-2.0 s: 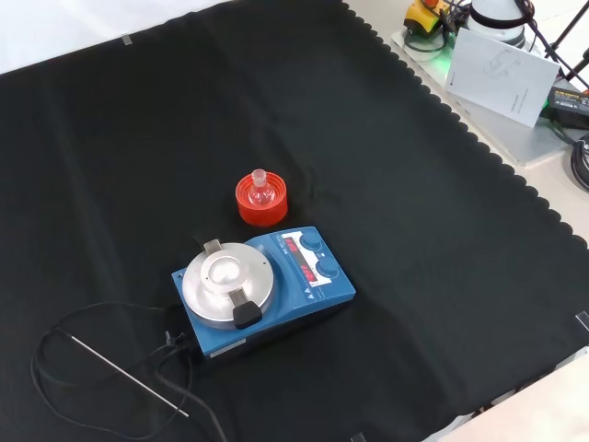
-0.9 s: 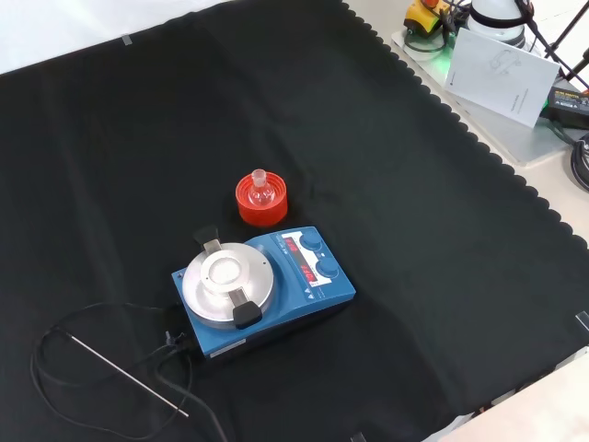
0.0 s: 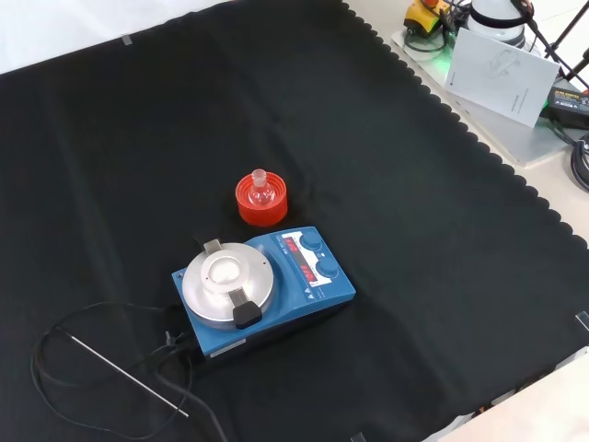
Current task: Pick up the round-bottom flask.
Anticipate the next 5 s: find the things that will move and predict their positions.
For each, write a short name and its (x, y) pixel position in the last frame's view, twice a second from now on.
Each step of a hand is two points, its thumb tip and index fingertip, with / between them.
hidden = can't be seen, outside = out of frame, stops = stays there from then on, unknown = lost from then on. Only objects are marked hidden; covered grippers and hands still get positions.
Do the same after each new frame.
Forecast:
white robot hand: outside outside outside (331, 26)/(267, 19) (329, 37)/(264, 32) (325, 55)/(260, 54) (320, 72)/(256, 73) (316, 87)/(253, 90) (310, 94)/(247, 98) (302, 98)/(238, 103) (290, 121)/(228, 129)

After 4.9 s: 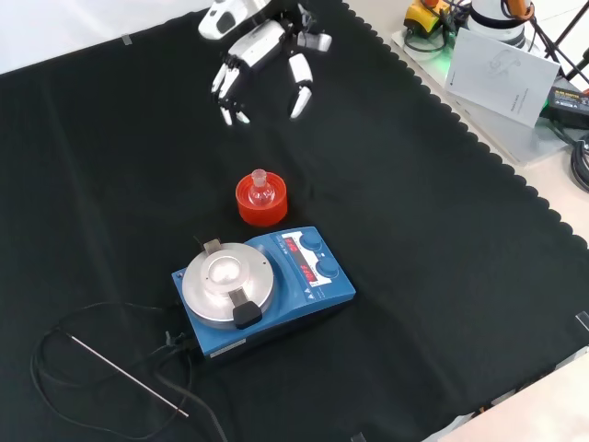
white robot hand: (293, 117)/(230, 124) (279, 136)/(218, 145) (274, 149)/(214, 160) (277, 156)/(219, 170) (279, 162)/(220, 180) (283, 167)/(225, 188) (285, 170)/(225, 193) (288, 170)/(227, 192) (290, 172)/(228, 194) stops

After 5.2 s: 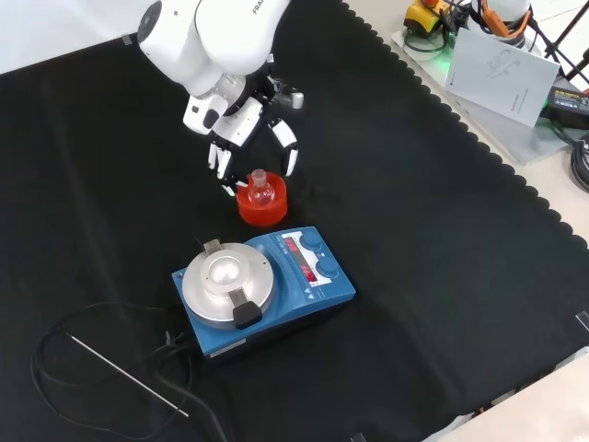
round-bottom glass flask: (261, 190) (262, 189) (262, 188) (262, 187) (259, 186) (256, 184) (258, 184) (261, 181) (263, 172) (265, 168) (267, 166)
white robot hand: (287, 175)/(233, 195) (284, 176)/(241, 194) (280, 178)/(249, 192) (276, 179)/(255, 190) (269, 180)/(253, 184) (265, 178)/(250, 181) (268, 178)/(253, 181) (271, 176)/(256, 179) (274, 167)/(259, 169) (277, 163)/(262, 165) (280, 162)/(264, 164)

